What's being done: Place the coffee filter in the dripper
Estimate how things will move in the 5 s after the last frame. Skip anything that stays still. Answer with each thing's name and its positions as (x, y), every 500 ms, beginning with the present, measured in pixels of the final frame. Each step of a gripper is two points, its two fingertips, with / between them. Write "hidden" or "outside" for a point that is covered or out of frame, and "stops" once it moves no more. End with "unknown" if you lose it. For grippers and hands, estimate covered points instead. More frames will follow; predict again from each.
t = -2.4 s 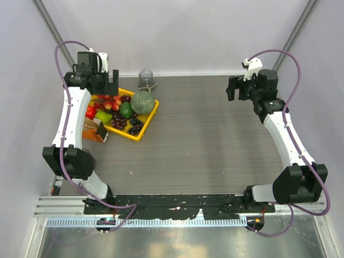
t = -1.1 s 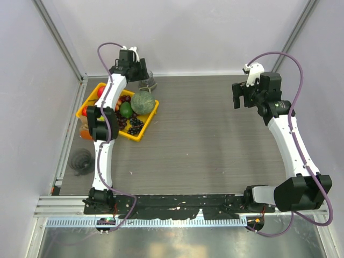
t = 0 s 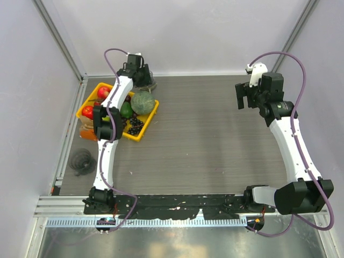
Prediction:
glass carafe: (147, 80) (147, 80) (147, 80) (168, 84) (188, 97) (186, 127) (184, 141) (183, 147) (182, 151) stops
robot's left gripper: (144, 85)/(151, 82) (145, 87)/(151, 84) (147, 86)/(150, 85) (164, 87)/(166, 87) (186, 99)/(188, 100) (180, 127)/(180, 128) (175, 147)/(175, 149) (172, 152)/(172, 153) (171, 149)/(171, 153) (166, 143)/(168, 151) (161, 133)/(165, 141)
robot's right gripper: (240, 100)/(260, 94) (242, 97)/(263, 91) (243, 98)/(264, 93) (243, 98)/(265, 93) (244, 100)/(265, 95) (239, 102)/(259, 96) (233, 107)/(252, 100) (232, 111)/(250, 104) (233, 112)/(251, 104) (231, 115)/(248, 107) (216, 138)/(227, 126)

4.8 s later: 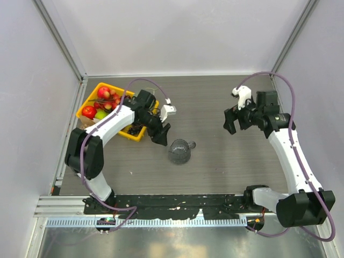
robot's left gripper: (164, 136)/(167, 145) (160, 135)/(164, 144) (170, 129)/(169, 140) (176, 139)/(172, 148) (172, 145)/(171, 151) (171, 137)/(172, 150) (116, 123)/(130, 133) (78, 153)/(96, 157) (74, 177)/(90, 178) (69, 176)/(84, 175) (75, 174)/(85, 173)
robot's right gripper: (224, 126)/(239, 117) (213, 140)/(223, 127) (214, 143)/(223, 130) (223, 139)/(234, 127) (224, 139)/(235, 127) (224, 137)/(235, 125) (222, 129)/(232, 118) (220, 123)/(230, 112) (219, 123)/(230, 112) (220, 121)/(230, 110) (221, 120)/(231, 110)

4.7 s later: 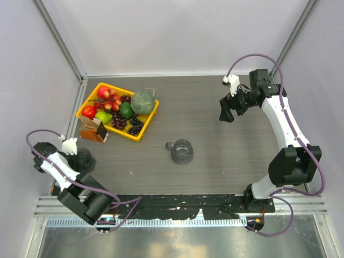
smoky transparent dripper: (82, 161) (82, 157) (83, 155) (93, 145) (139, 131) (144, 121) (144, 126) (161, 129) (176, 132) (180, 135) (182, 136)
robot's left gripper: (72, 174)/(84, 174) (78, 172)/(84, 172) (79, 171)/(83, 171) (87, 161)/(90, 162) (125, 140)/(127, 142) (133, 129)/(135, 132) (132, 135)/(133, 138) (140, 137)/(141, 140) (162, 140)/(162, 143) (165, 137)/(165, 140) (167, 138)/(167, 141)
robot's right gripper: (220, 119)/(230, 108) (221, 119)/(231, 109) (221, 119)/(231, 109) (220, 119)/(230, 109) (220, 122)/(230, 112) (199, 155)/(204, 140) (190, 156)/(196, 141) (196, 147)/(203, 133) (209, 139)/(219, 127) stops

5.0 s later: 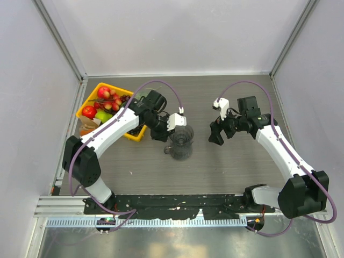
robot's left gripper: (167, 138)/(167, 141) (167, 138)/(167, 141) (168, 138)/(168, 142) (166, 134)/(165, 151) (139, 110)/(146, 127) (83, 112)/(87, 115) (74, 120)/(78, 124) (76, 114)/(79, 120) (81, 113)/(83, 120) (84, 115)/(84, 119) (85, 120)/(85, 121)

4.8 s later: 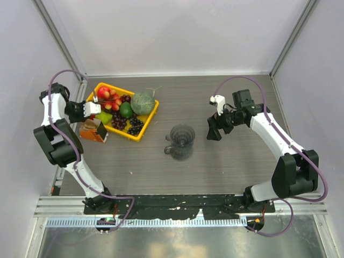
brown paper coffee filter: (89, 124) (88, 122) (88, 119) (88, 116) (87, 107) (134, 103) (168, 100) (179, 105) (185, 92) (185, 86) (185, 87)
robot's left gripper: (85, 119)/(85, 121) (84, 119)/(84, 119) (79, 115)/(79, 115) (77, 114)/(78, 114) (76, 107)/(76, 107) (122, 100)/(122, 100) (154, 102)/(154, 103) (165, 107)/(165, 107) (164, 86)/(170, 107) (162, 73)/(167, 72) (173, 77)/(177, 73)
robot's right gripper: (208, 138)/(217, 128) (208, 138)/(217, 128) (208, 138)/(217, 128) (206, 133)/(214, 123) (204, 131)/(212, 121) (192, 112)/(200, 101) (184, 109)/(190, 92) (181, 118)/(185, 99) (188, 97)/(188, 97) (196, 80)/(196, 80) (195, 82)/(195, 82)

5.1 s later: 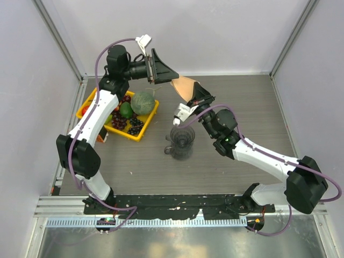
brown paper coffee filter: (184, 88) (183, 91) (185, 96) (186, 102) (186, 104) (186, 104) (185, 103) (183, 102) stops
robot's left gripper: (175, 78)/(179, 75) (181, 79)/(181, 78) (178, 79)/(178, 79) (183, 94)/(183, 94) (184, 92)/(185, 97) (166, 88)/(168, 99) (170, 88)/(172, 98) (171, 88)/(173, 97) (168, 87)/(171, 98) (167, 90)/(168, 105) (173, 94)/(173, 94)
robot's right gripper: (194, 83)/(194, 82) (191, 84)/(191, 83) (198, 105)/(207, 85) (192, 112)/(197, 92) (191, 109)/(191, 109) (191, 107)/(191, 107) (189, 109)/(189, 109) (188, 111)/(188, 111) (188, 110)/(188, 110) (184, 96)/(184, 96) (182, 101)/(183, 95)

